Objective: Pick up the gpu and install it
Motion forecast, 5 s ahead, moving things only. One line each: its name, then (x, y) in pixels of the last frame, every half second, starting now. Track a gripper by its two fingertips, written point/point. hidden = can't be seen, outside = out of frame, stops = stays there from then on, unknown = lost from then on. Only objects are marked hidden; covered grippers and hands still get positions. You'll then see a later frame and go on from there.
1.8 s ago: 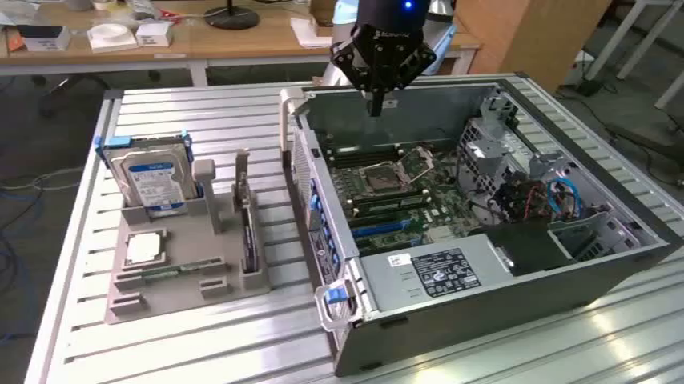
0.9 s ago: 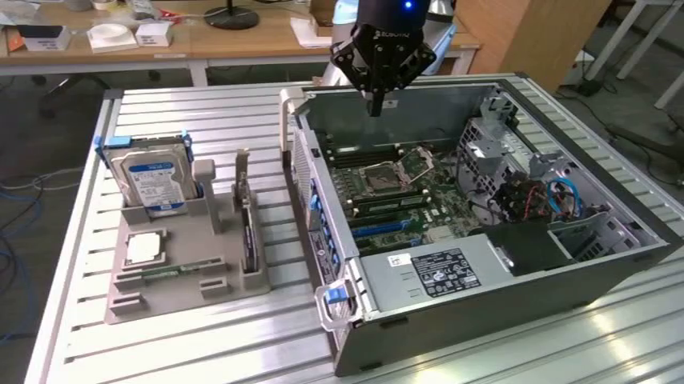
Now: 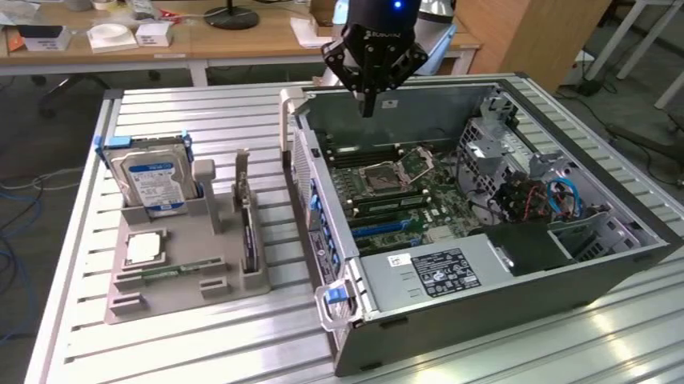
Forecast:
gripper: (365, 114)/(365, 114) (357, 115)/(357, 115) (350, 116)/(350, 116) (341, 116)/(341, 116) (332, 117)/(332, 117) (325, 118)/(325, 118) (316, 119)/(316, 119) (306, 120)/(306, 120) (297, 121)/(297, 121) (289, 122)/(289, 122) (281, 123)/(281, 123)

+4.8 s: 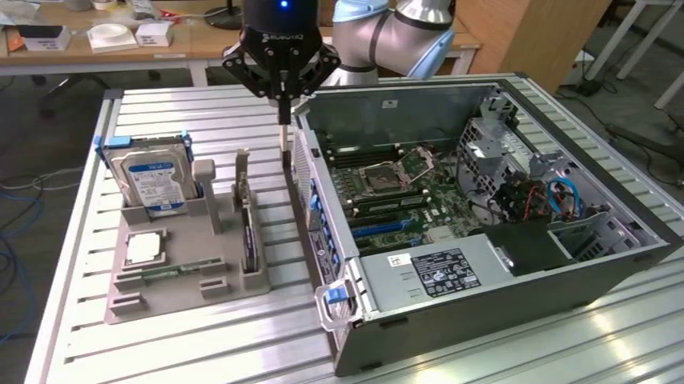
gripper: (284, 122)/(284, 122) (277, 123)/(277, 123) (268, 124)/(268, 124) (258, 125)/(258, 125) (249, 126)/(248, 126) (239, 127)/(239, 127) (235, 128)/(235, 128) (235, 128)/(235, 128) (235, 128)/(235, 128) (238, 128)/(231, 128) (246, 127)/(223, 128)

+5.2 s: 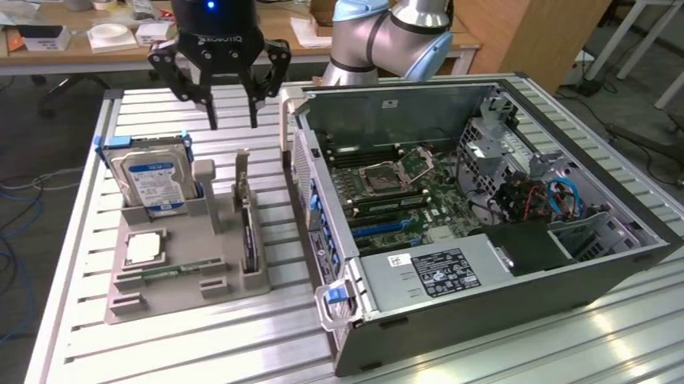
gripper: (250, 126)/(219, 128) (258, 124)/(211, 126) (264, 121)/(203, 124) (264, 121)/(203, 124) (264, 122)/(203, 125) (264, 125)/(203, 129) (265, 131)/(204, 136) (265, 141)/(205, 146) (266, 148)/(206, 154) (267, 157)/(208, 163) (268, 165)/(209, 171)

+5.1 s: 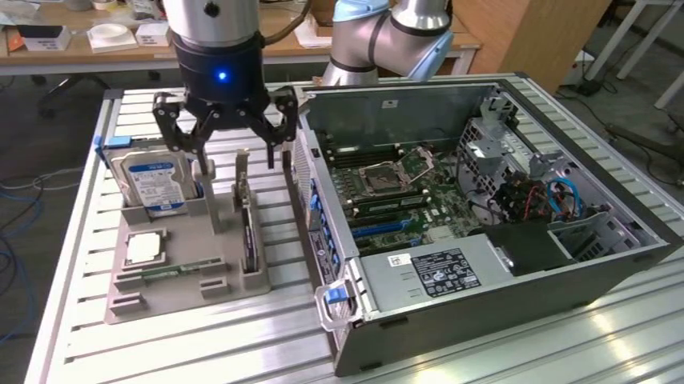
gripper: (268, 167)/(209, 173) (269, 174)/(211, 181) (270, 181)/(212, 188) (270, 188)/(213, 195) (271, 194)/(214, 201) (272, 197)/(216, 204) (274, 200)/(219, 207) (274, 205)/(220, 212) (274, 209)/(221, 216) (275, 213)/(222, 220) (275, 218)/(223, 225)

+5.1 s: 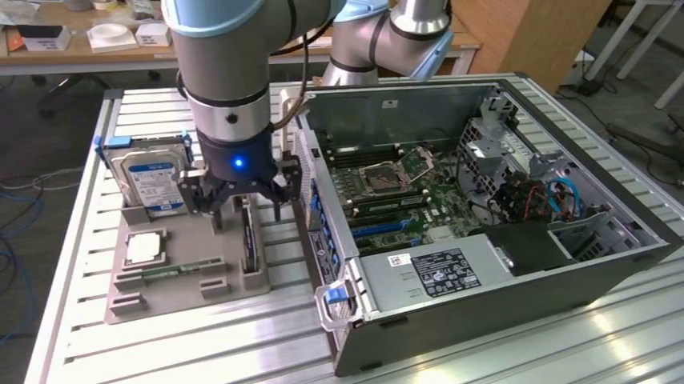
gripper: (275, 219)/(223, 226) (276, 224)/(224, 231) (276, 228)/(225, 236) (276, 233)/(226, 240) (276, 234)/(226, 241) (275, 231)/(226, 239) (274, 228)/(225, 235) (274, 230)/(226, 237) (274, 230)/(226, 237) (272, 231)/(229, 237) (266, 233)/(235, 238)

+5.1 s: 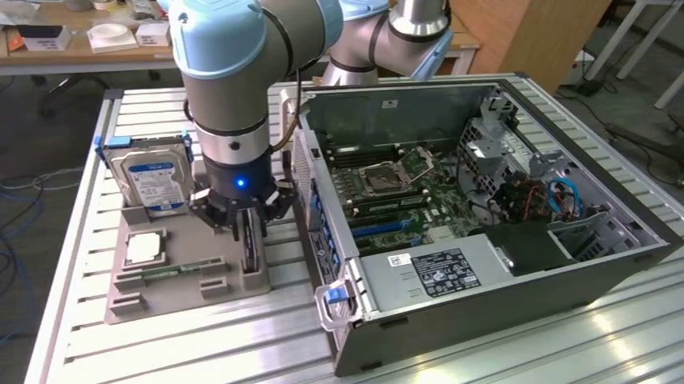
graphics card: (247, 221) (247, 221) (247, 221) (247, 221) (249, 221) (249, 221) (249, 221) (249, 221) (248, 215) (247, 210) (246, 205)
gripper: (265, 233)/(237, 238) (263, 234)/(239, 238) (262, 234)/(238, 238) (261, 234)/(239, 238) (256, 235)/(244, 237) (256, 235)/(244, 237) (256, 235)/(244, 237) (256, 235)/(244, 237) (255, 233)/(244, 235) (255, 229)/(243, 231) (254, 222)/(242, 223)

